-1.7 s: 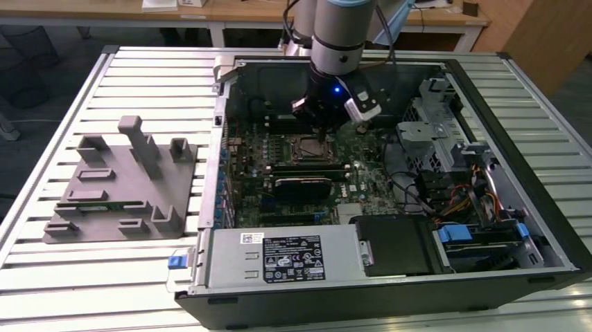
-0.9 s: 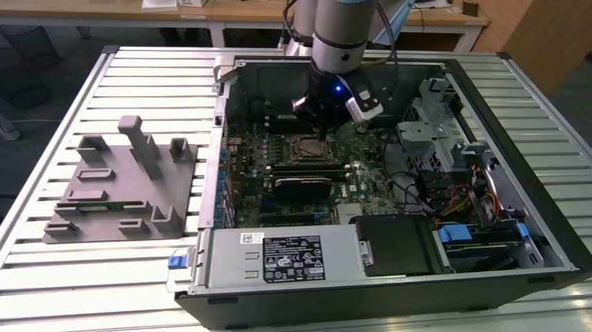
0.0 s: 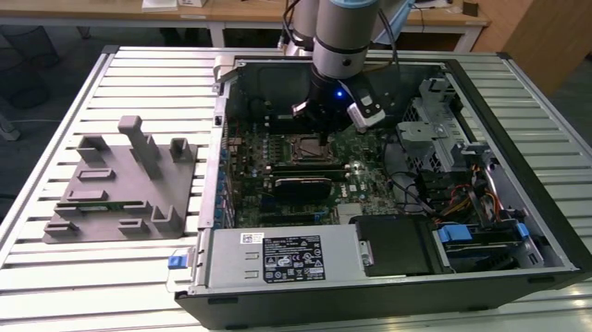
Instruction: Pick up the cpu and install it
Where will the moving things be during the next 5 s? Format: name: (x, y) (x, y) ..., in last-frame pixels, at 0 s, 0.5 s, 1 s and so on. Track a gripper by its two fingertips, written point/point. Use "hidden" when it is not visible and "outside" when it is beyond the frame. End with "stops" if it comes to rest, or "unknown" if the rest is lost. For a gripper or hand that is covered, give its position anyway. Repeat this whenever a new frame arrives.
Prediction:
gripper: (321, 146)/(321, 146) (322, 144)/(321, 144) (322, 142)/(322, 142) (323, 144)/(322, 144) (323, 146)/(323, 146) (323, 149)/(323, 149) (324, 148)/(323, 149) (323, 150)/(323, 150) (321, 153)/(321, 153) (316, 154)/(316, 154) (314, 157)/(314, 157)

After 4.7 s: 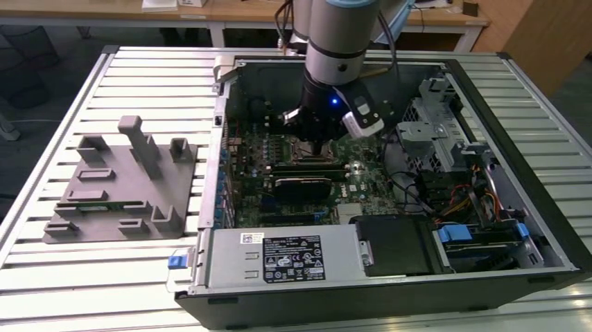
gripper: (315, 156)/(315, 156) (311, 158)/(311, 158) (307, 159)/(307, 159) (307, 160)/(306, 160) (305, 161)/(305, 161) (304, 162)/(303, 162) (301, 164)/(301, 164) (301, 166)/(300, 166) (300, 167)/(300, 167) stops

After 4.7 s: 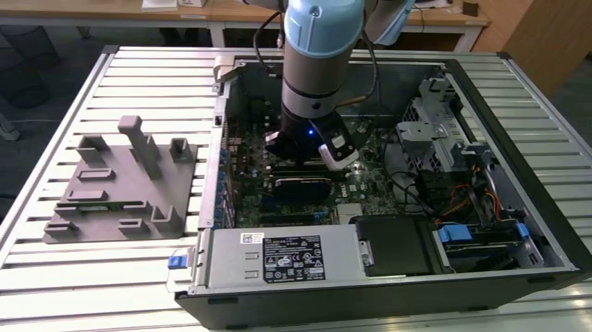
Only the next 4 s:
gripper: (298, 170)/(298, 170) (296, 169)/(295, 169) (294, 169)/(294, 169) (293, 168)/(292, 168) (292, 167)/(291, 167) (290, 166)/(290, 166) (290, 165)/(289, 165) stops

